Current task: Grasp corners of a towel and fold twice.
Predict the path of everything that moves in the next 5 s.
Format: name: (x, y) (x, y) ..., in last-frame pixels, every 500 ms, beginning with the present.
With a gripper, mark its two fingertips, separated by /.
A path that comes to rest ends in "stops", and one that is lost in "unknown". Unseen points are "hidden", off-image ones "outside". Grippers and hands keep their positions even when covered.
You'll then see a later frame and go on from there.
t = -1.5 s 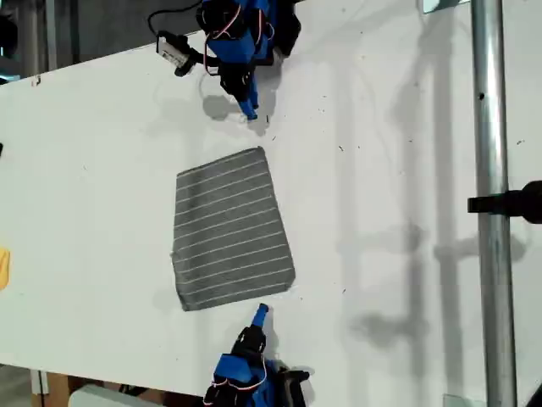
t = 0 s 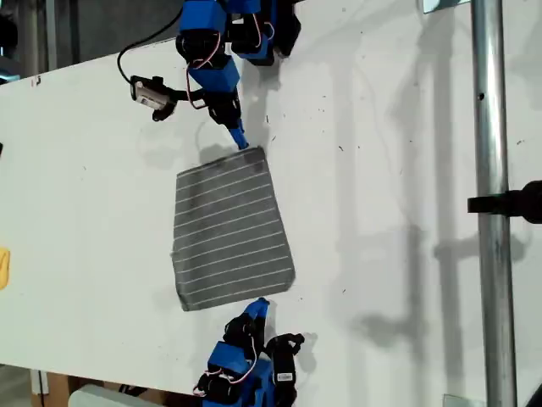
gray striped towel: (229, 232) (229, 232) (229, 232) (230, 232) (230, 232) (231, 232) (238, 232) (245, 231) (248, 231) (239, 234) (231, 237)
robot's left gripper: (263, 299)/(263, 299) (263, 303)/(259, 295) (262, 304)/(258, 292) (266, 302)/(262, 288) (268, 300)/(265, 290) (276, 285)/(274, 267) (284, 279)/(283, 262) (283, 273)/(283, 273) (272, 287)/(272, 286) (270, 290)/(270, 290) (233, 296)/(233, 296)
robot's right gripper: (239, 132)/(239, 141) (223, 133)/(231, 152) (222, 137)/(234, 155) (246, 146)/(258, 161) (251, 154)/(251, 154) (251, 155)/(251, 155) (250, 157)/(251, 157) (249, 156)/(250, 157) (256, 168)/(256, 168) (244, 164)/(244, 164) (202, 173)/(202, 173)

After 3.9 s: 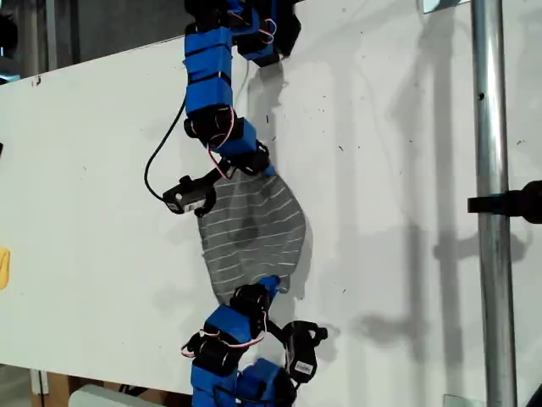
gray striped towel: (250, 231) (241, 233) (233, 236) (226, 238) (234, 237) (235, 235) (235, 232) (235, 233) (235, 230) (240, 209) (245, 188)
robot's left gripper: (276, 280)/(276, 280) (270, 290)/(270, 289) (246, 295)/(246, 295) (219, 299)/(219, 298) (243, 296)/(243, 295) (246, 298)/(243, 290) (245, 312)/(238, 301) (263, 313)/(260, 305) (270, 310)/(268, 307) stops
robot's right gripper: (260, 167)/(260, 167) (246, 161)/(247, 161) (215, 172)/(216, 172) (192, 178)/(192, 178) (225, 174)/(225, 174) (228, 167)/(234, 176) (204, 132)/(208, 147) (233, 98)/(230, 127) (222, 133)/(219, 163) (224, 179)/(224, 185) (221, 102)/(221, 103)

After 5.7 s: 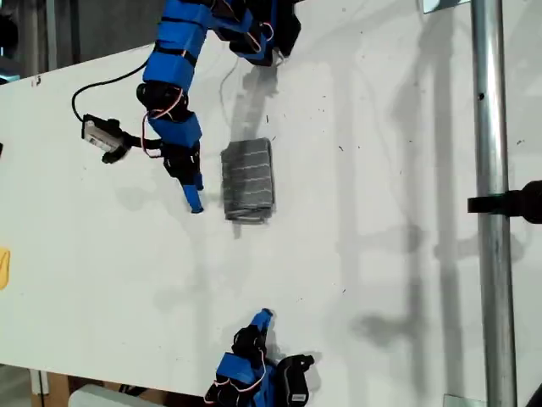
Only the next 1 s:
robot's right gripper: (198, 187)/(194, 204) (246, 123)/(246, 124) (254, 103)/(252, 106)

